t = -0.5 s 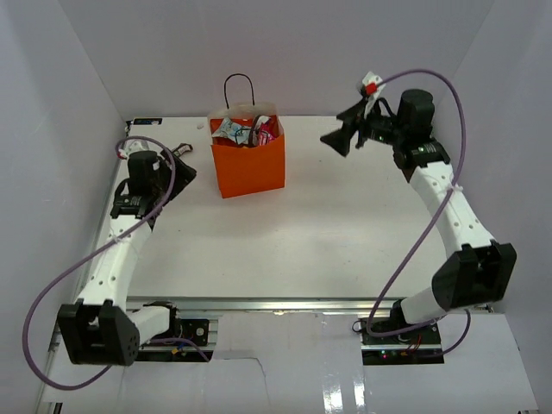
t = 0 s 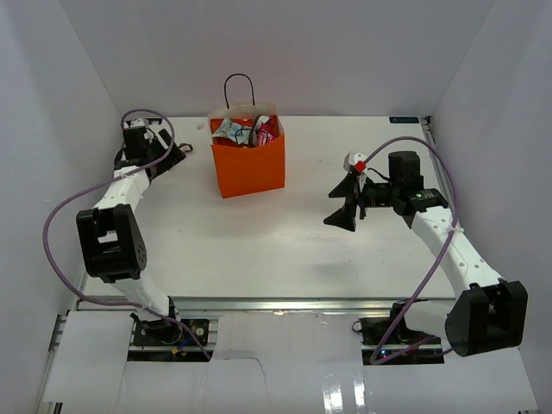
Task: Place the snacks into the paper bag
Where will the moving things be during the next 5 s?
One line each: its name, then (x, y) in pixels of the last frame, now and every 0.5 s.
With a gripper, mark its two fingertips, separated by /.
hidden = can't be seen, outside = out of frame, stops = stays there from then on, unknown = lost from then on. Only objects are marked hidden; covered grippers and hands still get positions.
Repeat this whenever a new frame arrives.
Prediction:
purple and brown snack packet: (180, 151) (181, 148) (181, 144) (183, 154) (181, 161) (200, 195) (218, 226) (230, 243) (242, 256) (247, 260) (247, 260)
robot's left gripper: (164, 168)/(183, 155) (160, 162)/(182, 160) (160, 150)/(179, 151) (171, 154)/(174, 154) (170, 167)/(173, 166) (185, 202)/(188, 201) (215, 237)/(216, 237) (223, 248)/(225, 248) (245, 263)/(246, 263) (250, 260)/(251, 260) (251, 262)/(252, 261)
robot's right gripper: (323, 220)/(328, 195) (322, 214)/(327, 193) (322, 203)/(326, 184) (323, 202)/(326, 183) (324, 203)/(325, 181) (303, 236)/(298, 208) (290, 256)/(276, 225) (282, 270)/(261, 243) (267, 264)/(246, 238) (267, 272)/(249, 251) (253, 264)/(246, 255)

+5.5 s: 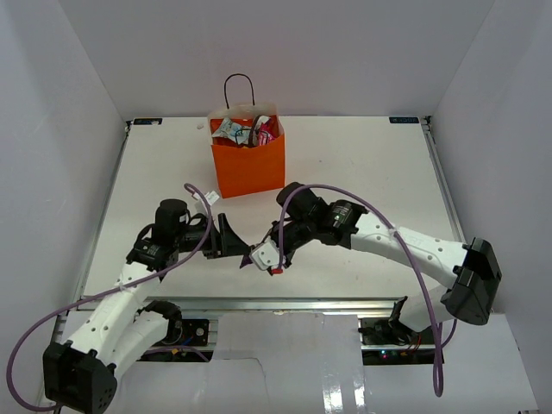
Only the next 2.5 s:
purple and brown snack packet: (253, 255) (259, 203) (235, 120) (240, 130) hidden hidden
robot's left gripper: (242, 251)/(252, 250) (217, 229)/(232, 230) (209, 231)/(226, 230) (207, 232)/(224, 231) (202, 228)/(223, 224) (193, 222)/(216, 218)
robot's right gripper: (256, 256)/(253, 252) (267, 207)/(266, 202) (246, 105)/(248, 100) (233, 113)/(243, 99) (312, 123)/(331, 108) (357, 199)/(384, 189)

